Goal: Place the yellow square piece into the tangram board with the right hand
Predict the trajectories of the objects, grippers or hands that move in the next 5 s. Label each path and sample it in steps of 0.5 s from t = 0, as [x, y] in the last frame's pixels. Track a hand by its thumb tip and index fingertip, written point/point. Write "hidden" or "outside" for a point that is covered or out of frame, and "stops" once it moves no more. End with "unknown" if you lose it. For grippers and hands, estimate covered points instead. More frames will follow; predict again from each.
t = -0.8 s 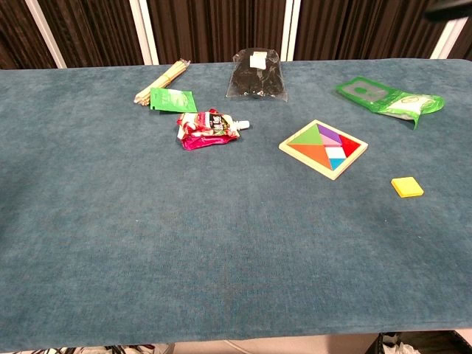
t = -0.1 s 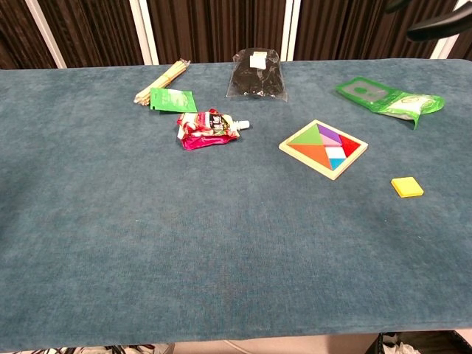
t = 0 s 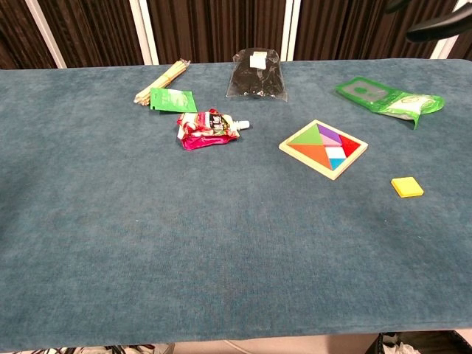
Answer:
yellow square piece: [407, 187] [407, 187] [407, 187] [407, 187] [407, 187] [407, 187] [408, 187] [397, 168] [366, 146] [341, 142] [333, 146]
right robot hand: [407, 35]/[386, 11] [423, 68]/[410, 22] [428, 137]/[402, 89] [421, 187]/[393, 150] [416, 197]/[401, 173] [410, 196]/[399, 177] [410, 197]/[400, 179] [399, 177]/[389, 159] [368, 154]/[361, 138] [340, 149]/[337, 135] [333, 153]/[329, 139]

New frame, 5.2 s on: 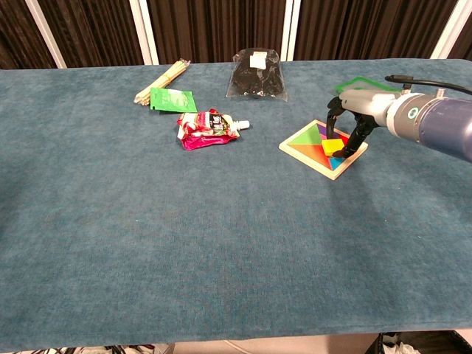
right robot hand: [333, 154]/[330, 139] [332, 155]/[329, 141] [334, 155]/[330, 141] [334, 155]/[331, 141] [336, 155]/[332, 141] [336, 155]/[332, 141] [336, 155]/[332, 142] [336, 156]/[332, 142] [338, 153]/[331, 137] [359, 126]/[347, 98] [442, 66]/[423, 20]

